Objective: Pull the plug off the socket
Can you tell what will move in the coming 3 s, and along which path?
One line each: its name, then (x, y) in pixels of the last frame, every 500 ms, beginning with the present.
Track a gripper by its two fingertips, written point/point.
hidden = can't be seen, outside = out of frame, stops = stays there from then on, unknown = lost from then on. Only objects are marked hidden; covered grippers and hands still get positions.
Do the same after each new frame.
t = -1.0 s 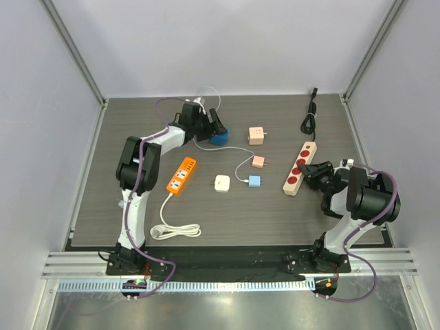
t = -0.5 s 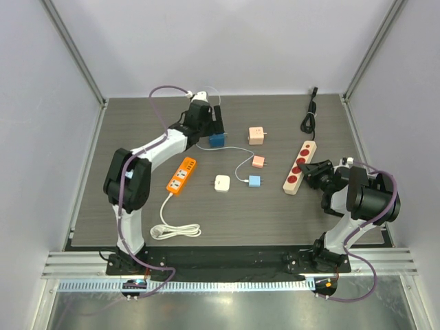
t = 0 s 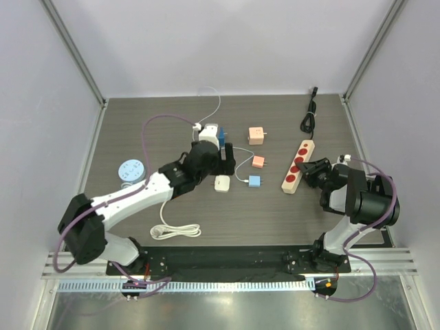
robot's left gripper: (212, 159)/(234, 160) (210, 190)/(231, 192) (207, 191)/(228, 195) (203, 197)/(225, 200) (200, 211)/(219, 212) (198, 207)/(205, 209) (199, 214)/(206, 216)
robot's right gripper: (297, 164)/(300, 169) (291, 157)/(300, 168) (306, 160)/(321, 175) (294, 168)/(313, 179) (257, 196)/(277, 201) (266, 189)/(275, 195) (268, 187)/(277, 195)

